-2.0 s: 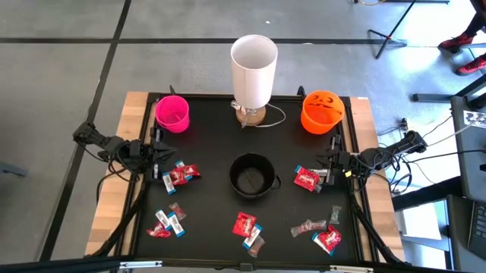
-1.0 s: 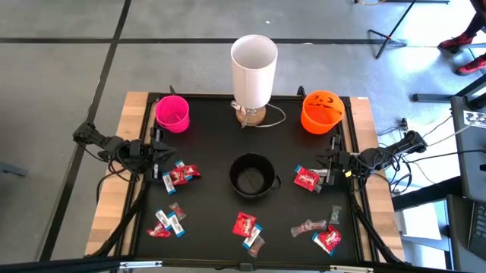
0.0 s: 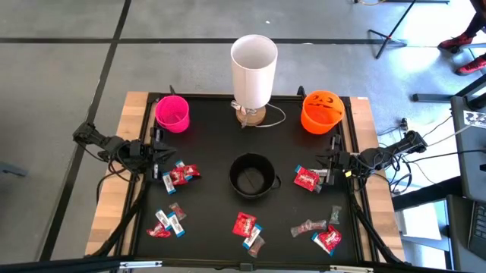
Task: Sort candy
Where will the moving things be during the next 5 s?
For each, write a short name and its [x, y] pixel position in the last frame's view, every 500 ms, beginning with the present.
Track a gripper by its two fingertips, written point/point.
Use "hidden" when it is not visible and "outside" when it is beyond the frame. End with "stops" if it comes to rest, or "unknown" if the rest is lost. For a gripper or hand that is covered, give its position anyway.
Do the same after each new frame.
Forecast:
right gripper: [316, 159]/[316, 156] [315, 159]/[315, 155] [314, 155]/[314, 153] [318, 153]/[319, 151] [323, 154]/[324, 152] [323, 156]/[323, 153] [316, 158]/[317, 155] [304, 168]/[304, 165] [302, 174]/[303, 165] [303, 182]/[305, 170] [306, 182]/[308, 171]

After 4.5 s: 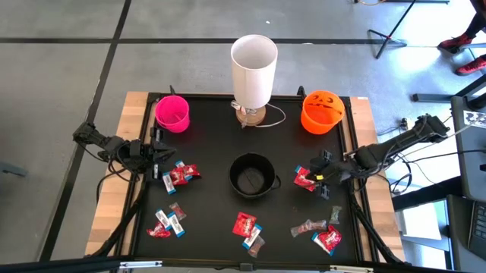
red candy packet: [306, 179] [306, 179] [306, 179] [305, 178] [303, 173] [298, 160] [307, 137] [325, 107] [322, 112] [317, 118] [317, 118]
right gripper: [303, 182]/[305, 170] [306, 182]/[308, 171] [307, 181]/[308, 173] [307, 180]/[308, 175] [306, 174]/[307, 171] [302, 162]/[302, 159] [310, 140]/[312, 137] [328, 111]/[330, 108] [324, 114]/[330, 108] [317, 117]/[326, 108] [308, 120]/[317, 111]

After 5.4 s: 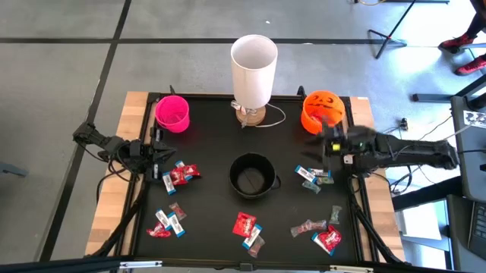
blue and white candy bar: [305, 174] [305, 174] [305, 174] [305, 174] [305, 174] [305, 174] [305, 174] [305, 173] [304, 173] [302, 173] [290, 172]
right gripper: [301, 153]/[305, 141] [303, 175]/[307, 163] [306, 184]/[311, 171] [306, 184]/[313, 170] [306, 183]/[313, 170] [305, 181]/[313, 170] [303, 179]/[311, 169] [303, 177]/[309, 170] [304, 176]/[307, 171] [302, 175]/[304, 171] [290, 173]/[292, 170]

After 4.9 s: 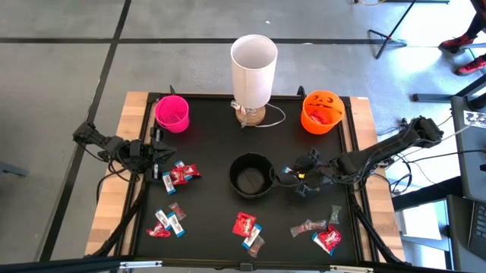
blue and white candy bar: [293, 174] [277, 165] [261, 171] [251, 182] [248, 187] stops
left gripper: [176, 151]/[176, 149] [176, 151]/[176, 149] [176, 151]/[176, 149] [176, 151]/[176, 149] [176, 151]/[176, 149] [176, 151]/[176, 149] [174, 151]/[174, 149] [163, 147]/[163, 145] [173, 141]/[173, 138] [197, 152]/[197, 147] [194, 168]/[197, 155]
right gripper: [293, 175]/[295, 171] [278, 165]/[279, 162] [261, 172]/[262, 169] [254, 177]/[257, 164] [265, 183]/[269, 168] [276, 190]/[281, 176] [286, 196]/[292, 181] [290, 198]/[297, 183] [289, 196]/[295, 181] [289, 194]/[294, 179] [300, 196]/[299, 180]

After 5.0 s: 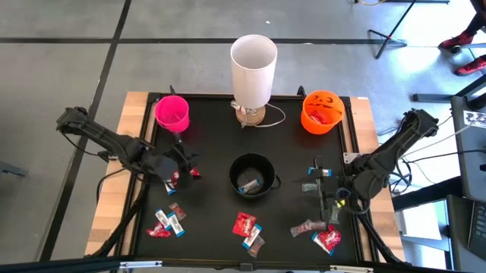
red candy packet: [188, 171] hidden hidden hidden [188, 171] hidden hidden [206, 165] [239, 170] [258, 174] [260, 180]
left gripper: [194, 168]/[197, 155] [191, 174]/[194, 160] [187, 179]/[191, 165] [187, 178]/[191, 165] [188, 175]/[191, 167] [188, 173]/[191, 168] [190, 170]/[192, 167] [203, 167]/[204, 164] [234, 171]/[234, 168] [251, 174]/[251, 171] [254, 181]/[253, 168]
right gripper: [300, 196]/[299, 180] [299, 188]/[299, 174] [298, 181]/[298, 168] [298, 181]/[298, 168] [298, 181]/[298, 168] [298, 182]/[298, 169] [296, 183]/[297, 170] [295, 184]/[296, 171] [295, 180]/[296, 167] [292, 181]/[293, 167] [279, 182]/[277, 166]

